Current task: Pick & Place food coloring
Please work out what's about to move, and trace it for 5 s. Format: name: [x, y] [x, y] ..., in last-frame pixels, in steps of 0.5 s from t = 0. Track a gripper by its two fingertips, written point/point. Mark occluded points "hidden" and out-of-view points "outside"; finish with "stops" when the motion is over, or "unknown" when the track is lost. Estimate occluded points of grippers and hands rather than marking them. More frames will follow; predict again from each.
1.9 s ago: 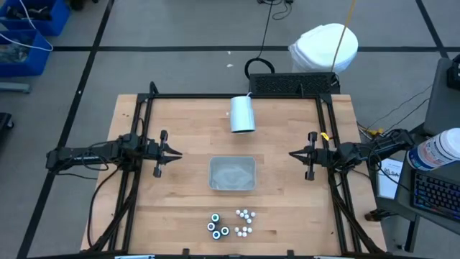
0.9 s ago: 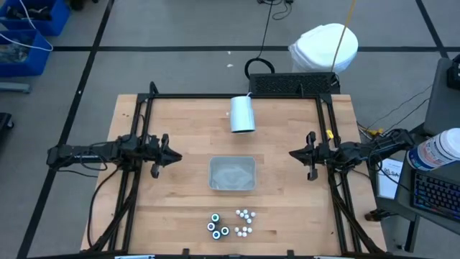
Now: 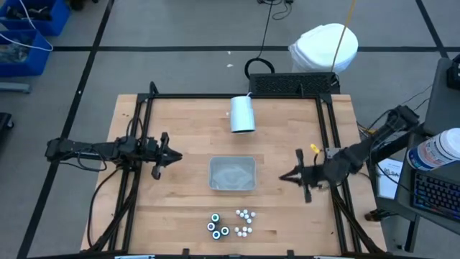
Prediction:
robot's left gripper: [184, 156]/[184, 158] [186, 152]/[186, 154] [188, 148]/[188, 150] [187, 146]/[187, 148] [187, 146]/[187, 148] [188, 153]/[187, 155] [187, 163]/[186, 165] [199, 178]/[199, 181] [206, 215]/[206, 220] [210, 223]/[210, 238] [214, 217]/[214, 232]
robot's right gripper: [277, 179]/[277, 179] [266, 209]/[265, 209] [259, 219]/[258, 209] [256, 219]/[254, 208] [255, 220]/[254, 209] [268, 206]/[267, 197] [279, 174]/[279, 173] [282, 168]/[282, 168] stops

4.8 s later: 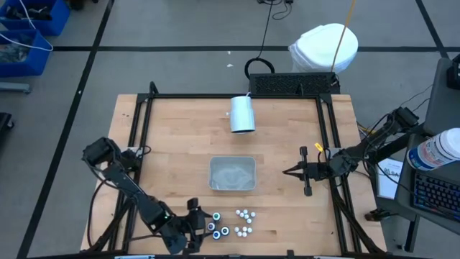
purple food coloring bottle: [212, 227] [212, 227] [212, 227] [209, 222] [204, 213] [200, 204] [209, 180] [215, 169] stops
robot's left gripper: [213, 217]/[214, 233] [213, 218]/[214, 234] [213, 222]/[213, 232] [212, 225]/[212, 232] [202, 219]/[202, 226] [198, 200]/[199, 208] [211, 175]/[213, 182] [216, 164]/[218, 171] [219, 162]/[222, 168] [217, 161]/[220, 166] [214, 161]/[218, 166]

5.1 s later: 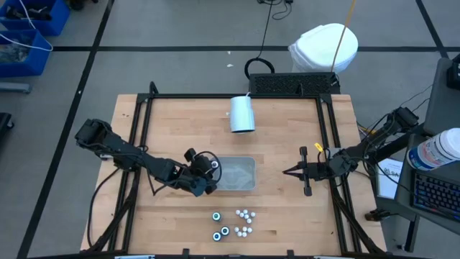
robot's left gripper: [214, 161]/[218, 166] [216, 162]/[219, 168] [218, 162]/[221, 167] [217, 162]/[220, 168] [214, 161]/[219, 168] [215, 160]/[221, 171] [211, 165]/[216, 178] [204, 182]/[204, 184] [200, 190]/[200, 190] [195, 187]/[195, 188] [198, 191]/[198, 192]
robot's right gripper: [283, 172]/[283, 172] [283, 172]/[283, 172] [282, 172]/[282, 172] [282, 172]/[282, 172] [282, 172]/[282, 172] [282, 172]/[282, 172] [283, 172]/[283, 172] [283, 172]/[283, 172] [290, 181]/[290, 181] [290, 177]/[290, 177] [289, 175]/[289, 175]

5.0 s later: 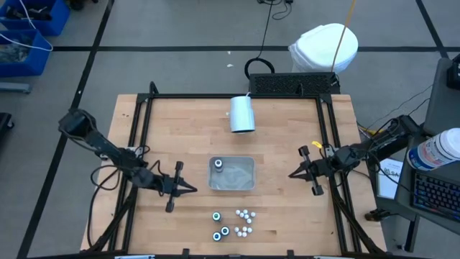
robot's left gripper: [198, 191]/[198, 192] [199, 195]/[199, 196] [205, 204]/[205, 204] [221, 209]/[220, 210] [222, 213]/[219, 222] [222, 210]/[217, 227] [221, 210]/[216, 226] [219, 210]/[215, 224] [221, 208]/[217, 222] stops

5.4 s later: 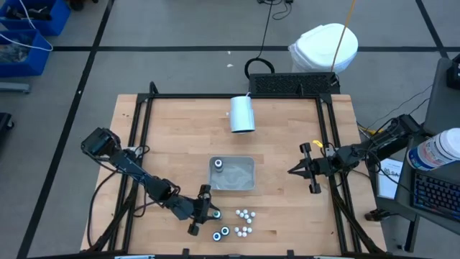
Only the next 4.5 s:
green food coloring bottle: [218, 216] [213, 209] [202, 202] [212, 183] [217, 176] stops
robot's left gripper: [220, 211]/[218, 218] [215, 204]/[213, 212] [204, 197]/[203, 205] [212, 176]/[213, 183] [217, 168]/[220, 174] [218, 170]/[220, 176] [217, 170]/[219, 176] [217, 172]/[219, 178] [218, 172]/[220, 178] [217, 173]/[220, 183]

